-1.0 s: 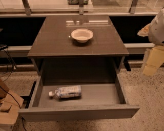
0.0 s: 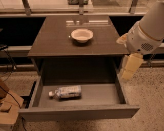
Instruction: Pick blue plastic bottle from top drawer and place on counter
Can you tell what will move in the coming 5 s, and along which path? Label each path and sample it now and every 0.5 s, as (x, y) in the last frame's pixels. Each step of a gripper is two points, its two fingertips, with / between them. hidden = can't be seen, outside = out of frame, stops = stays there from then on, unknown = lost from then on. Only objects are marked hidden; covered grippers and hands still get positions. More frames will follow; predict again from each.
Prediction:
clear plastic bottle with blue label: (67, 92) (67, 92) (67, 92) (67, 92) (67, 92) (67, 92) (67, 92) (66, 92) (66, 92) (69, 87) (73, 72)
robot gripper with yellow fingers: (124, 81)/(117, 41) (110, 81)/(104, 45) (104, 82)/(99, 47) (92, 86)/(88, 54) (79, 92)/(76, 62) (73, 96)/(72, 68) (69, 100)/(71, 73) (67, 101)/(71, 80) (67, 99)/(68, 89) (70, 92)/(71, 83) (75, 78)/(76, 67)

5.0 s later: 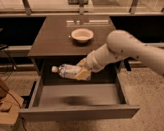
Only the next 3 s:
clear plastic bottle with blue label: (73, 72) (72, 53) (66, 35) (61, 34) (57, 38) (56, 43) (57, 45)
robot gripper with yellow fingers: (75, 78)/(76, 67) (75, 59)/(76, 47) (69, 41)/(71, 29) (64, 39)/(65, 29) (59, 42)/(61, 33) (58, 47)/(60, 37) (58, 48)/(60, 37)

